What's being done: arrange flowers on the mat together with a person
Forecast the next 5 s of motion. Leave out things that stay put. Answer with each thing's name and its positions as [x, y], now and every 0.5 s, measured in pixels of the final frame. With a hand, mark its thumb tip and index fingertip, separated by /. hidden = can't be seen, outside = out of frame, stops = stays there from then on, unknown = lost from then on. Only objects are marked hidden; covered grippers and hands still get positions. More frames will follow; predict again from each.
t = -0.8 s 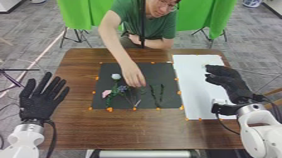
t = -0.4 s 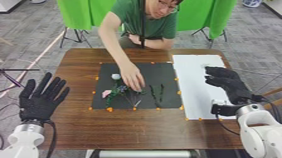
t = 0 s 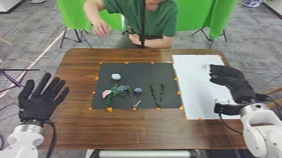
yellow flower head: hidden [222, 71] [222, 71] hidden hidden hidden hidden hidden hidden hidden [153, 86]
left robot hand: [31, 80]/[48, 73] [34, 79]/[51, 73] [43, 80]/[59, 75] [45, 80]/[62, 75] [48, 80]/[64, 75] [48, 80]/[64, 75] [47, 79]/[63, 74] [45, 78]/[61, 72] [43, 78]/[60, 72] [41, 79]/[58, 73] [38, 79]/[56, 74]
right robot hand: [210, 80]/[210, 66] [215, 78]/[217, 63] [213, 78]/[215, 66] [211, 77]/[214, 66] [210, 76]/[213, 66] [201, 77]/[204, 68] [182, 83]/[183, 74] [162, 88]/[162, 80] [157, 85]/[157, 76] [163, 77]/[162, 66] [169, 70]/[167, 56]
human hand on the left: [109, 29]/[107, 34] [129, 33]/[129, 37] [130, 34]/[131, 39] stops

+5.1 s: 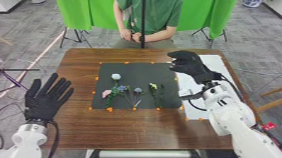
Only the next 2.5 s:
small white flower head: [205, 66] [205, 66] [204, 65] [195, 68] [167, 92] [165, 93]
left robot hand: [38, 79]/[56, 74] [24, 76]/[43, 69] [16, 77]/[34, 69] [16, 77]/[35, 70] stops
right robot hand: [170, 68]/[168, 54] [203, 76]/[202, 63] [216, 80]/[217, 67] [213, 80]/[213, 67] [210, 84]/[209, 71] [208, 86]/[206, 73]
human hand on the left: [130, 33]/[130, 39] [183, 36]/[188, 39] [208, 62]/[215, 63] [195, 65]/[199, 68] [172, 81]/[175, 85] [195, 44]/[197, 48]

